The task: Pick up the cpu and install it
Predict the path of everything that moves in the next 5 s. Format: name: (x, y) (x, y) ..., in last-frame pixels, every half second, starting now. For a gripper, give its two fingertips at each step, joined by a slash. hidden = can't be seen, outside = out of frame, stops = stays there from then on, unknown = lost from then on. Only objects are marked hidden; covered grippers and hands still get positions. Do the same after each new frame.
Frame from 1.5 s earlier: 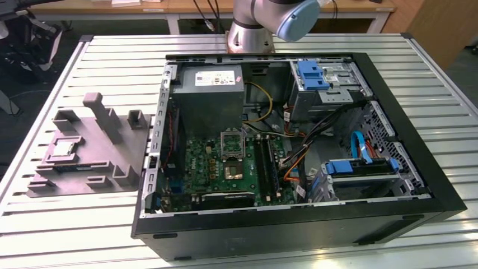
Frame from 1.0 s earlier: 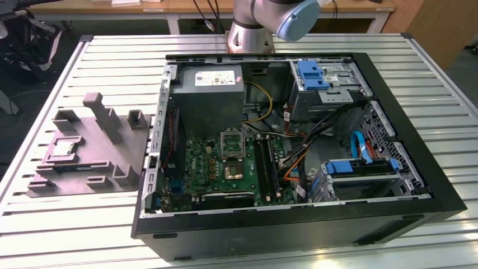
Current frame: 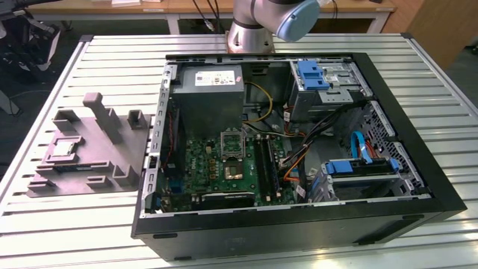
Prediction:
gripper: (52, 85)/(52, 85) (52, 85)/(51, 85) (51, 85)/(51, 85) (48, 85)/(48, 85) (44, 85)/(44, 85) (39, 86)/(38, 86) (28, 87)/(27, 87) (16, 88)/(15, 88) (9, 89)/(8, 89) stops

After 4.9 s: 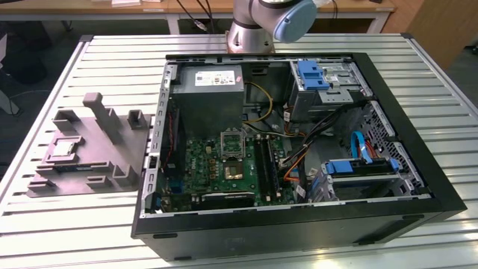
gripper: (8, 89)/(8, 89) (8, 89)/(8, 89) (12, 89)/(3, 89) (19, 88)/outside (22, 87)/outside (23, 86)/outside (23, 86)/outside (23, 86)/outside (24, 87)/outside stops

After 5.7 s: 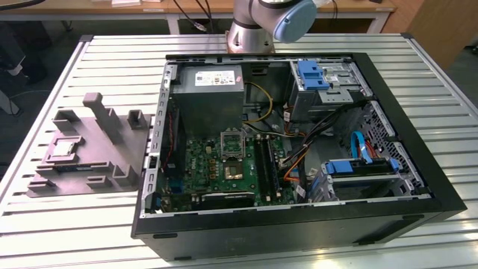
gripper: (26, 90)/outside (26, 90)/outside (27, 91)/outside (28, 93)/outside (28, 93)/outside (32, 97)/outside (33, 98)/outside (34, 99)/outside (34, 99)/outside stops

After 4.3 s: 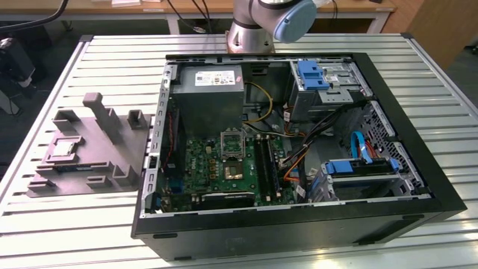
gripper: (35, 100)/(0, 102) (35, 102)/(1, 104) (36, 102)/(1, 104) (36, 103)/(1, 105) (36, 103)/(2, 105) (37, 103)/(2, 106) (37, 103)/(2, 106) (37, 104)/(3, 106) (40, 105)/(5, 107) (44, 108)/(9, 110) (46, 110)/(11, 113)

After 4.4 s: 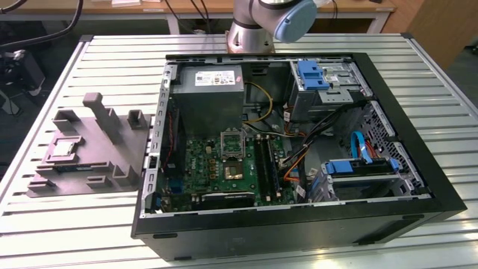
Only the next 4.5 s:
gripper: (43, 108)/(9, 110) (45, 110)/(11, 112) (46, 110)/(12, 113) (46, 110)/(12, 113) (47, 111)/(13, 114) (47, 112)/(13, 114) (47, 112)/(13, 115) (48, 112)/(14, 115) (48, 113)/(14, 116) (52, 117)/(19, 120)

